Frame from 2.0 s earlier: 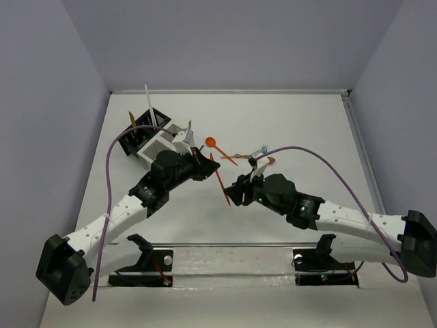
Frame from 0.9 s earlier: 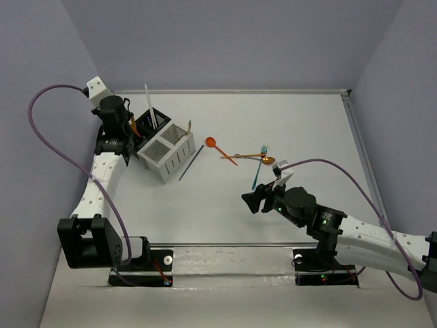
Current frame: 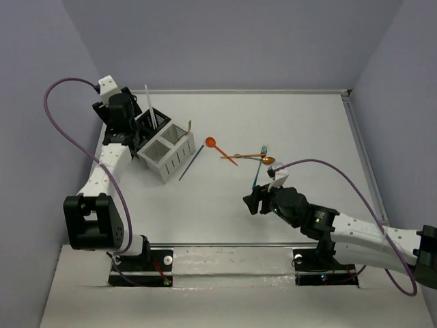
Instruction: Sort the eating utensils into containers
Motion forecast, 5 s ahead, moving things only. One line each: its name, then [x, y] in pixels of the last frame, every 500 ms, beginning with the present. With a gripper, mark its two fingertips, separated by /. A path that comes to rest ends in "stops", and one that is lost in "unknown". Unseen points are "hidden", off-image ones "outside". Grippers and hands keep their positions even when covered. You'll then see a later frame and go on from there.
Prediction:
dark blue chopstick: [191, 163] [191, 163] [191, 163] [191, 163] [191, 163] [191, 163] [192, 163] hidden hidden [224, 182] [228, 180]
robot's left gripper: [110, 112]/[127, 103] [153, 98]/[178, 92] [141, 123]/[166, 121] [144, 126]/[168, 127] [147, 126]/[171, 128] [147, 126]/[171, 128] [147, 126]/[171, 128] [147, 127]/[170, 129] [147, 127]/[171, 129] [162, 128]/[184, 131] [186, 144]/[204, 145]
robot's right gripper: [243, 197]/[257, 191] [227, 195]/[241, 190] [196, 176]/[213, 172] [187, 168]/[204, 166] [184, 166]/[201, 164] [186, 165]/[201, 163] [189, 165]/[202, 163] [198, 166]/[209, 165] [208, 169]/[208, 169] [230, 188]/[230, 188] [232, 186]/[232, 186]

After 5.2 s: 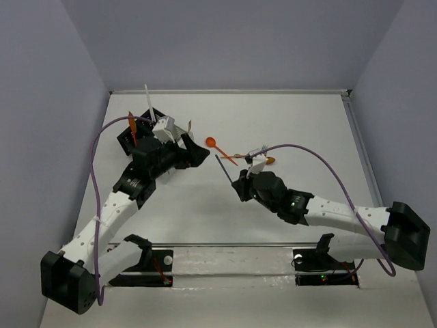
dark blue chopstick: [227, 174] [225, 167] [221, 174] [218, 179] [200, 157] [153, 108] hidden hidden hidden hidden [152, 109]
robot's left gripper: [192, 151]/[209, 151] [201, 154]/[215, 153] [205, 154]/[215, 152] [213, 152]/[213, 152] [194, 138]/[195, 138] [135, 87]/[135, 86] [127, 78]/[128, 77] [128, 80]/[129, 80] [137, 84]/[143, 83] [134, 76]/[158, 68] [148, 93]/[172, 88]
robot's right gripper: [232, 183]/[232, 183] [230, 176]/[230, 176] [224, 177]/[224, 177] [219, 180]/[219, 180] [223, 179]/[238, 171] [241, 186]/[258, 179] [244, 187]/[261, 180] [243, 188]/[260, 181] [242, 188]/[259, 182] [244, 189]/[260, 184] [242, 174]/[251, 172]

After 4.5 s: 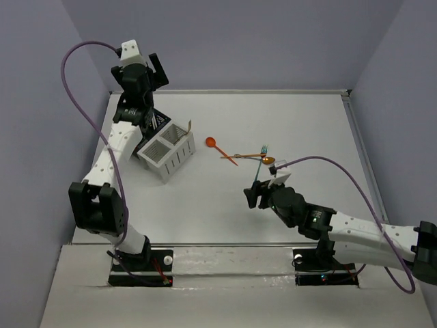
orange-brown chopstick: [243, 156] [243, 156] [243, 156] [243, 156] [243, 156] [243, 156] [243, 156] [243, 155] [241, 157] [242, 150] [234, 147]
robot's left gripper: [134, 76]/[158, 68] [148, 93]/[172, 88] [147, 132]/[170, 132] [152, 135]/[175, 137] [153, 135]/[176, 138] [154, 135]/[176, 138] [154, 136]/[176, 138] [154, 136]/[176, 139] [154, 136]/[177, 139] [156, 136]/[178, 138] [168, 137]/[186, 139]
robot's right gripper: [244, 189]/[260, 184] [242, 174]/[251, 172] [238, 160]/[242, 158] [241, 162]/[245, 158] [231, 156]/[236, 151] [231, 159]/[235, 153] [231, 159]/[234, 154] [231, 158]/[233, 155] [233, 156]/[233, 156] [233, 147]/[233, 147] [226, 136]/[226, 136]

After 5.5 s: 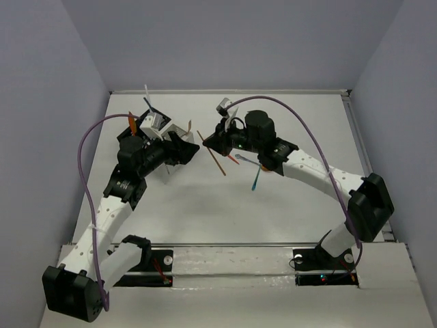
orange-brown chopstick: [212, 153] [202, 167] [200, 166] [199, 165] [193, 156] [175, 124] [150, 116] [143, 112] [148, 111] [150, 111] hidden
robot's left gripper: [184, 144]/[199, 145] [187, 143]/[196, 144] [190, 144]/[193, 144] [191, 144]/[191, 144] [185, 135]/[185, 135] [152, 86]/[152, 86] [125, 82]/[125, 82] [130, 83]/[130, 83] [131, 89]/[143, 85] [134, 82]/[156, 74] [147, 114]/[169, 111]
robot's right gripper: [202, 143]/[202, 143] [191, 156]/[191, 156] [190, 155]/[190, 155] [189, 157]/[191, 154] [206, 173]/[215, 158] [232, 180]/[244, 169] [238, 173]/[252, 164] [238, 174]/[253, 165] [238, 174]/[253, 166] [241, 172]/[255, 166] [239, 176]/[250, 171]

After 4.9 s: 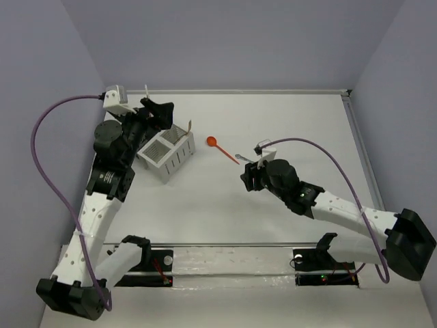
orange plastic spoon: [223, 150] [223, 150] [223, 150] [222, 151] [223, 152] [219, 156] [211, 158] [206, 157] [203, 159] [199, 162] [196, 163]
robot's left gripper: [149, 107]/[171, 103] [150, 136]/[172, 137] [148, 139]/[170, 141] [153, 140]/[175, 142] [158, 140]/[179, 143] [170, 143]/[188, 146] [174, 145]/[190, 147] [177, 146]/[191, 148] [178, 147]/[192, 149] [179, 147]/[191, 149] [179, 145]/[187, 146]
robot's right gripper: [241, 175]/[252, 169] [231, 170]/[237, 167] [227, 156]/[233, 152] [221, 153]/[226, 150] [226, 151]/[226, 151] [223, 153]/[223, 153] [211, 160]/[211, 160] [207, 158]/[207, 158] [202, 161]/[202, 161] [199, 165]/[199, 165] [195, 165]/[195, 165]

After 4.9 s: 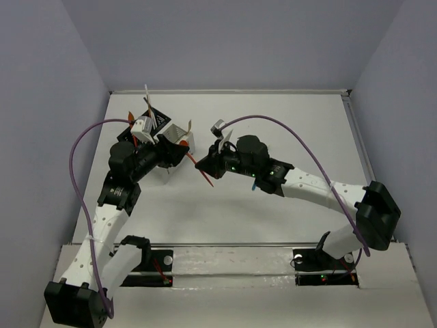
orange plastic spoon: [196, 163] [195, 164] [190, 162] [169, 144] [149, 134] [143, 137] [144, 146] hidden [145, 150] stops
robot's left gripper: [179, 145]/[188, 146] [184, 146]/[185, 146] [181, 145]/[182, 145] [156, 131]/[157, 131] [133, 122]/[135, 121] [128, 126]/[130, 125] [127, 128]/[150, 122] [148, 122]/[172, 120] [164, 131]/[187, 134] [167, 132]/[188, 136] [169, 132]/[191, 137]
robot's right gripper: [195, 166]/[195, 165] [194, 166]/[194, 166] [190, 171]/[196, 164] [214, 180]/[224, 170] [239, 186]/[249, 177] [244, 192]/[254, 184] [249, 190]/[262, 185] [255, 184]/[268, 183] [254, 173]/[264, 173] [252, 170]/[262, 171] [255, 169]/[255, 169]

